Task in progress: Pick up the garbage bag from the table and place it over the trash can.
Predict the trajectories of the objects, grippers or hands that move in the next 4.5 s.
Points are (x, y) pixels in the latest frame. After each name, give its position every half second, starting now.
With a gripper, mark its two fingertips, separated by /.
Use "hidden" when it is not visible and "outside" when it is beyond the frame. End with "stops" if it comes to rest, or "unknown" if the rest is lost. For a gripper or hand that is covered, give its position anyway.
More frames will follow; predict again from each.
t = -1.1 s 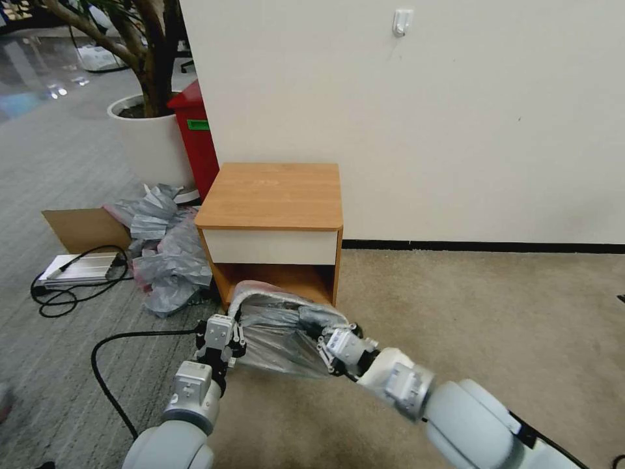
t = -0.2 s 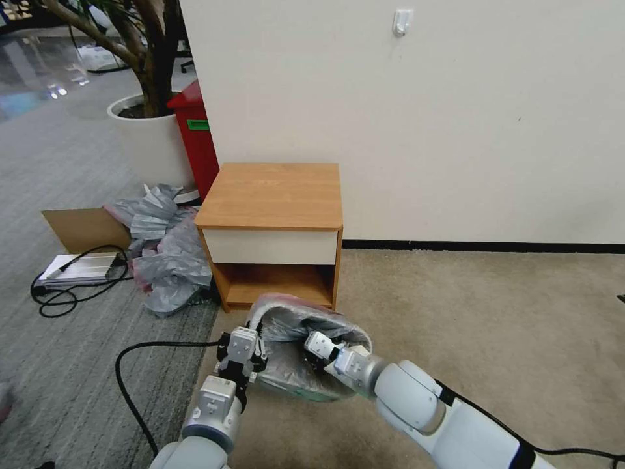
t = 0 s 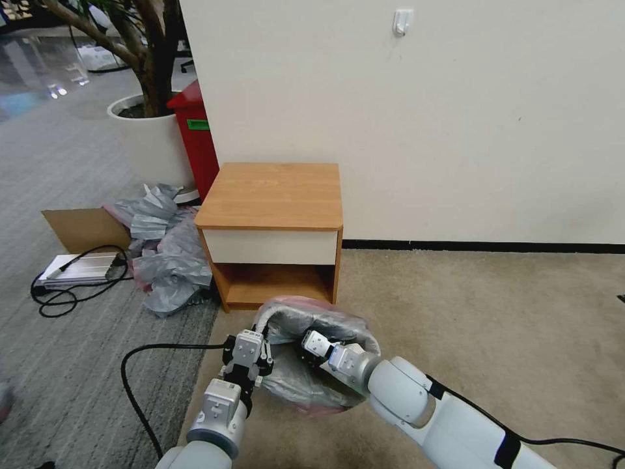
gray plastic garbage bag: (314, 354) (311, 352) (305, 352) (314, 374) (319, 387) stops
small trash can: (315, 356) (312, 354) (306, 354) (314, 376) (318, 390) stops
robot's left gripper: (267, 317)/(268, 318) (259, 318)/(261, 318) (254, 331)/(255, 331) (270, 365)/(271, 365) (263, 372)/(278, 370) (236, 347)/(274, 347) (202, 310)/(240, 316) stops
robot's right gripper: (298, 337)/(298, 337) (303, 338)/(303, 338) (316, 322)/(316, 322) (328, 292)/(316, 301) (340, 288)/(307, 314) (375, 290)/(331, 306) (420, 327)/(374, 332) stops

